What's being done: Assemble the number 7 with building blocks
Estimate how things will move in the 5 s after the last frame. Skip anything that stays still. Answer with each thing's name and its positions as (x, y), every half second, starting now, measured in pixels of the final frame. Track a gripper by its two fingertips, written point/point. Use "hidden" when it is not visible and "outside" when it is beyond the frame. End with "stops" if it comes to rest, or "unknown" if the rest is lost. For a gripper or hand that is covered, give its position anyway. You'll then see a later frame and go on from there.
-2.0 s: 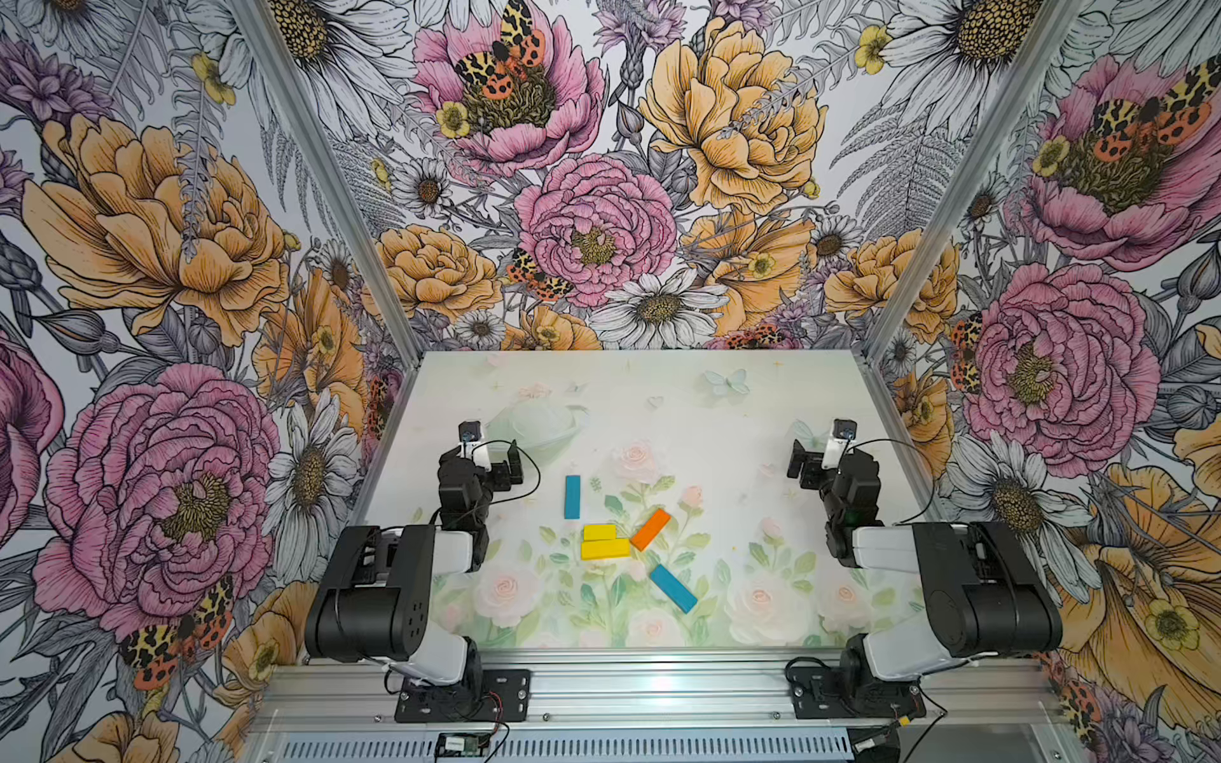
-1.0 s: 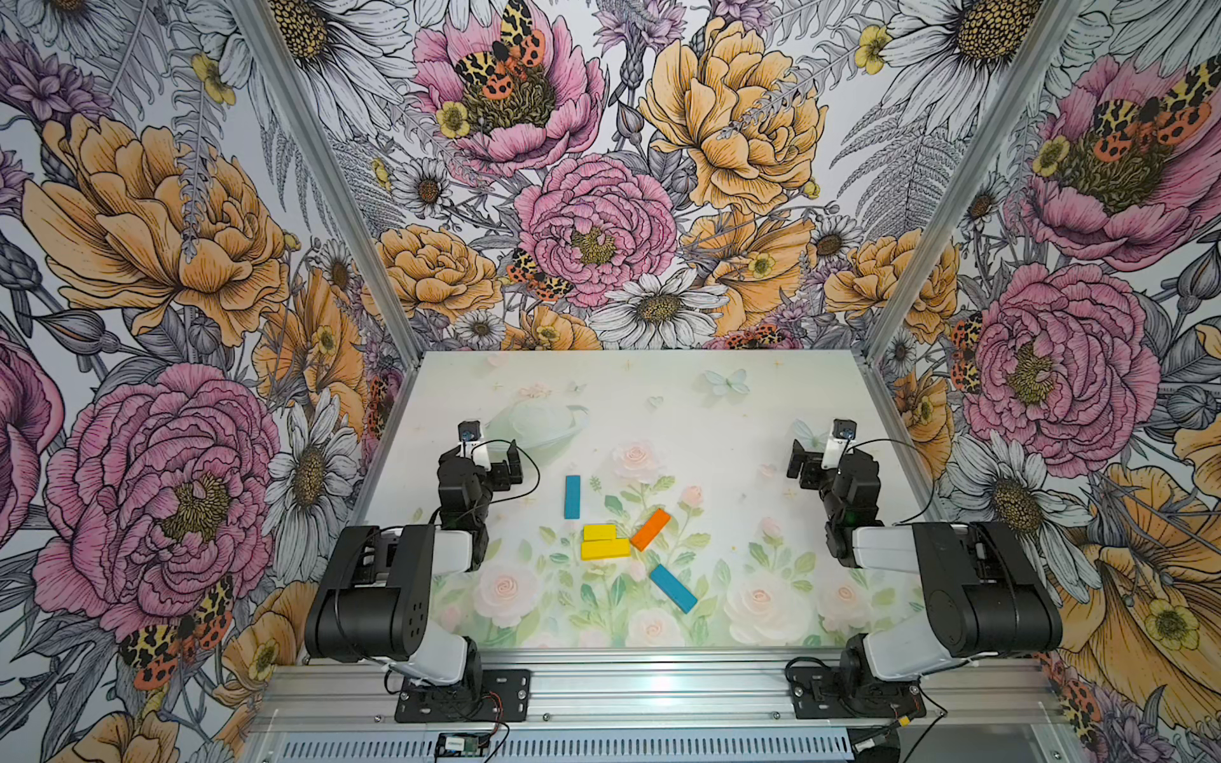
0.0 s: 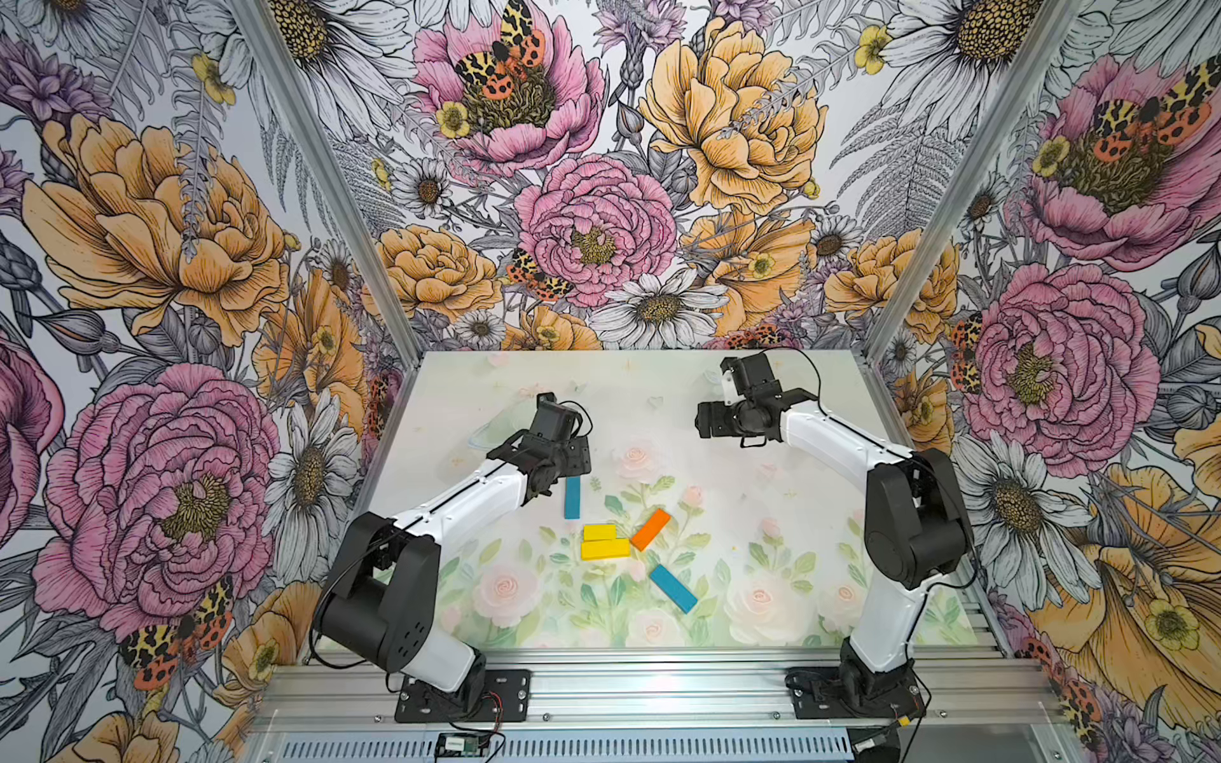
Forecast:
blue block: (572, 496) (572, 496) (572, 496) (574, 496) (583, 487) (588, 477) (584, 467) (590, 457) stops
robot's left gripper: (545, 456)/(583, 451) (557, 473)/(582, 471) (562, 492)/(588, 493) (567, 498)/(590, 500) (581, 484)/(595, 486) (589, 470)/(601, 475) (582, 460)/(593, 466) (588, 450)/(599, 456) (593, 443)/(604, 448) stops

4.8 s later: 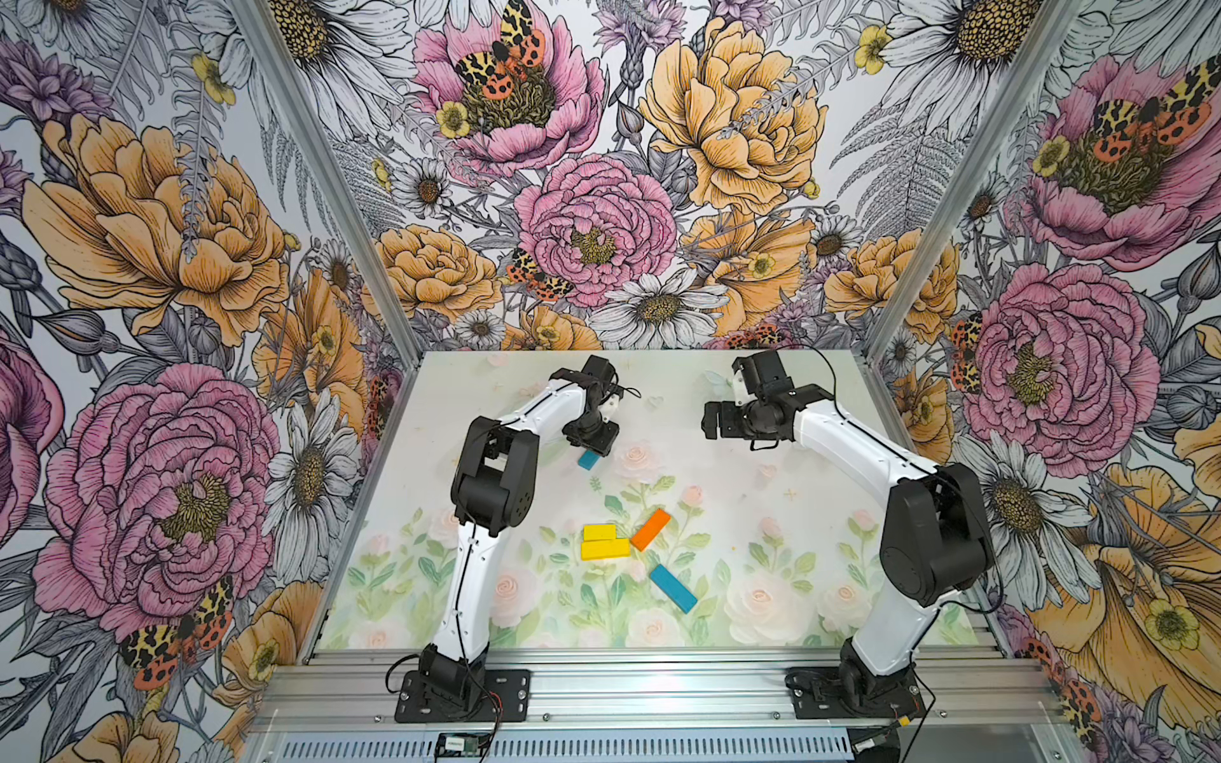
robot's left gripper: (590, 444)/(608, 452) (588, 442)/(609, 449) (571, 434)/(595, 431) (572, 442)/(613, 430) (564, 453)/(601, 444) (569, 471)/(598, 463) (579, 465)/(598, 461) (577, 455)/(598, 460) (579, 452)/(599, 458) (578, 453)/(590, 458) (571, 452)/(581, 458)
robot's right gripper: (702, 425)/(746, 426) (698, 430)/(742, 431) (693, 433)/(737, 433) (690, 435)/(734, 434) (689, 438)/(732, 437) (687, 440)/(729, 439) (685, 443)/(727, 441) (686, 444)/(728, 442) (689, 454)/(732, 453) stops

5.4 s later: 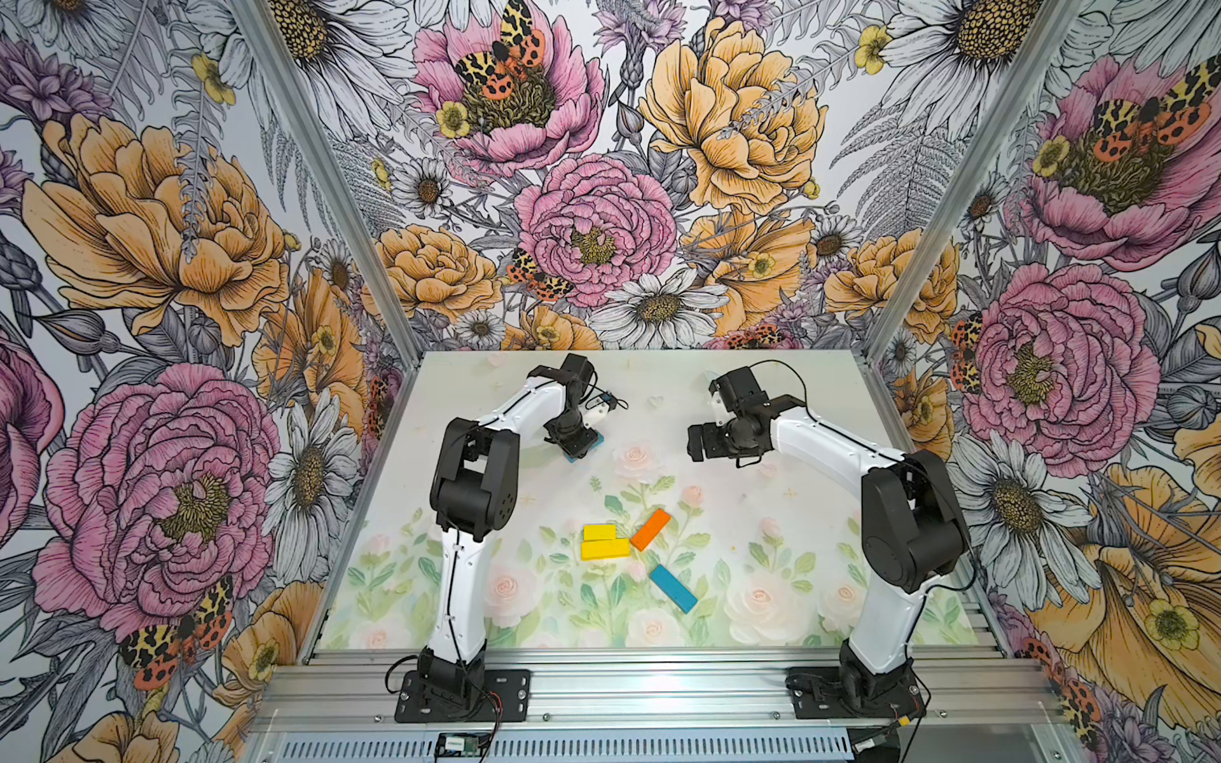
robot's left gripper: (576, 447)/(584, 456) (601, 447)/(606, 457) (597, 433)/(601, 443) (601, 441)/(605, 456) (594, 426)/(606, 449) (580, 415)/(605, 427) (575, 456)/(601, 454) (575, 468)/(602, 462) (578, 465)/(601, 456) (584, 446)/(600, 439) (582, 443)/(593, 438)

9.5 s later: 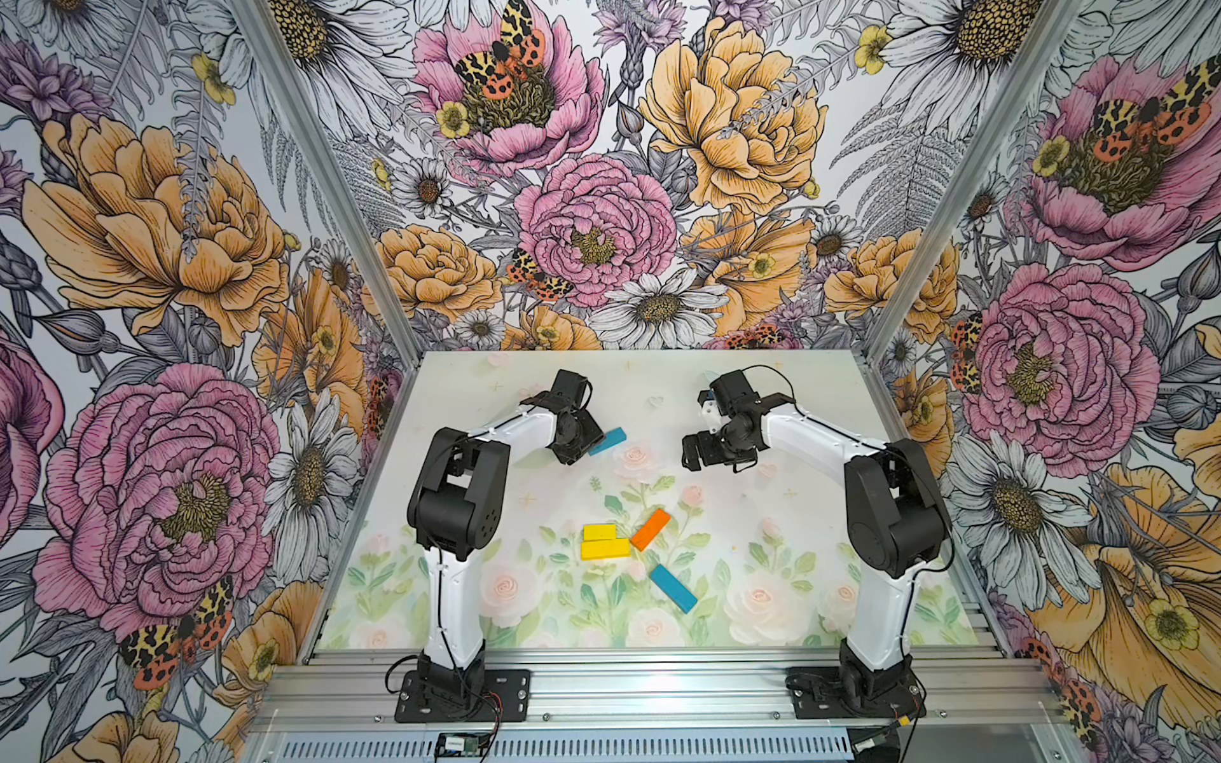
robot's left gripper: (583, 452)/(600, 438) (587, 448)/(601, 437) (589, 437)/(598, 429) (596, 428)/(604, 420) (589, 426)/(602, 414) (563, 443)/(576, 431) (560, 455)/(574, 444) (559, 456)/(572, 446) (555, 461)/(569, 451) (550, 462)/(563, 451) (531, 476)/(557, 452)
robot's right gripper: (684, 463)/(723, 457) (684, 463)/(724, 457) (684, 463)/(724, 457) (685, 463)/(725, 456) (668, 421)/(693, 419) (622, 423)/(644, 423) (614, 411)/(634, 411) (611, 424)/(629, 423) (610, 426)/(628, 425) (608, 431)/(628, 430) (610, 429)/(639, 424)

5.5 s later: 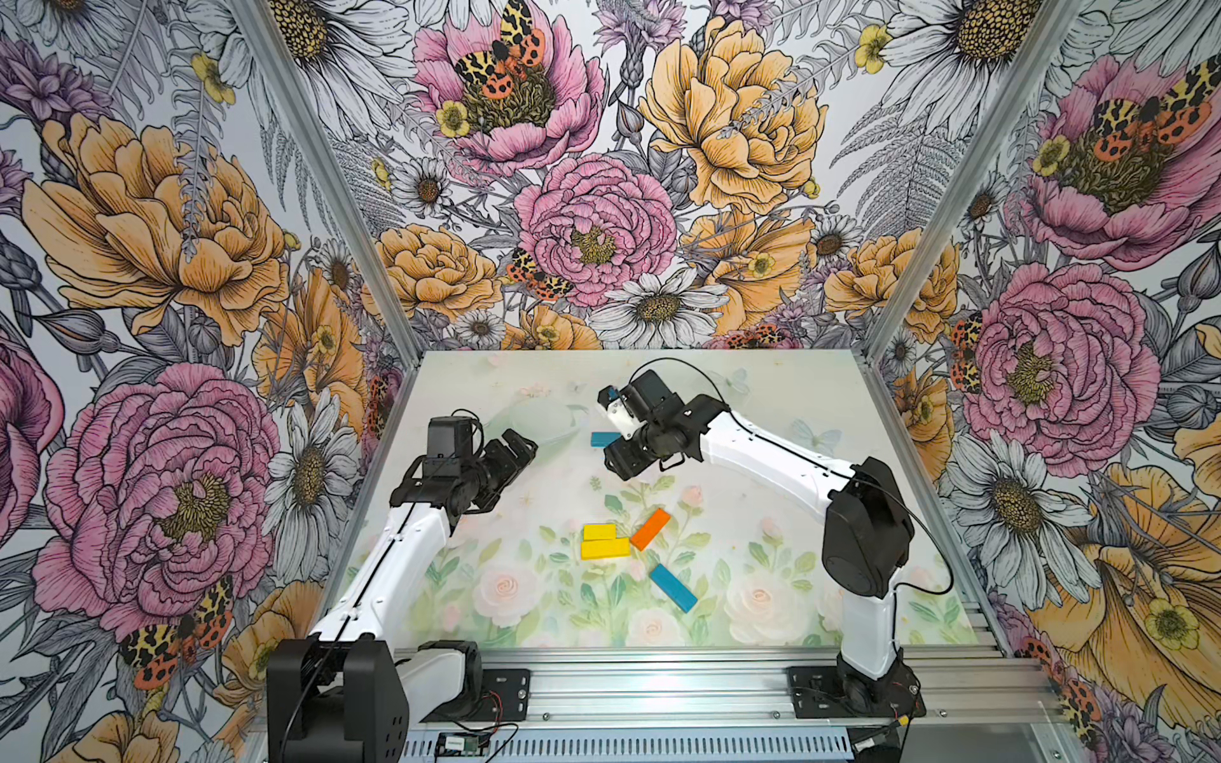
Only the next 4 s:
short yellow block: (599, 532) (599, 532) (599, 532) (599, 532) (599, 532) (601, 525) (616, 502) (638, 470) (661, 438)
robot's left gripper: (506, 481)/(536, 447) (522, 524)/(558, 493) (500, 551)/(534, 514) (496, 551)/(530, 513) stops
robot's right gripper: (608, 465)/(633, 447) (581, 535)/(606, 508) (593, 542)/(615, 513) (597, 540)/(618, 514) (596, 544)/(616, 519) (599, 533)/(619, 509) (600, 539)/(618, 516) (607, 532)/(616, 520) (649, 444)/(662, 440)

